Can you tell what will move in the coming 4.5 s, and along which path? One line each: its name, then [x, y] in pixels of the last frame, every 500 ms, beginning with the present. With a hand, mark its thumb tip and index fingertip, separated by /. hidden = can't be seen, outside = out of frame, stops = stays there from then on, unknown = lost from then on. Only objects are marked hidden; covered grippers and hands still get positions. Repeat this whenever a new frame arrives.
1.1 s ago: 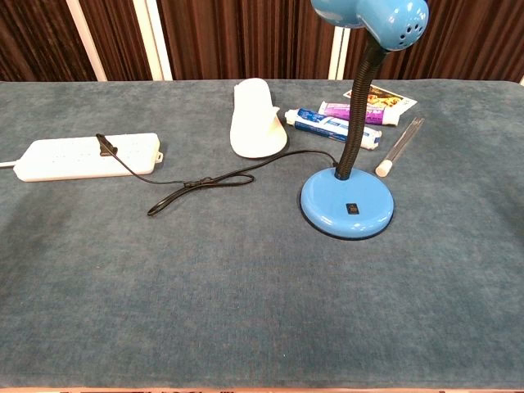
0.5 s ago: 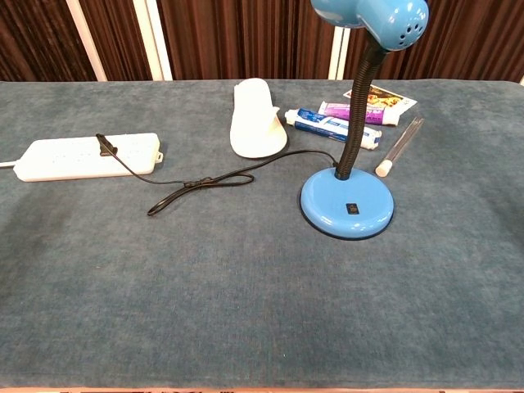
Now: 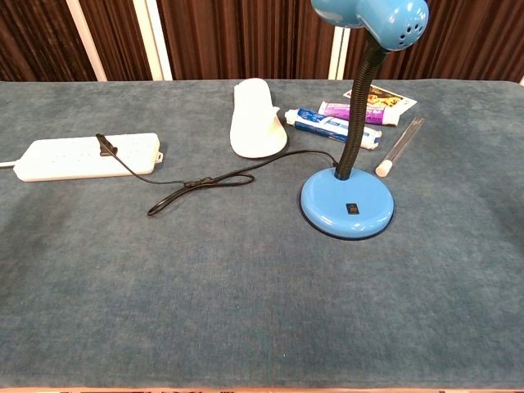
right robot hand: outside outside [461, 246]/[412, 145] [396, 273]/[355, 183] [382, 274]/[343, 192] [386, 282]/[350, 207] [388, 287]/[350, 210] [394, 277]/[356, 197] [397, 256]/[363, 174] outside

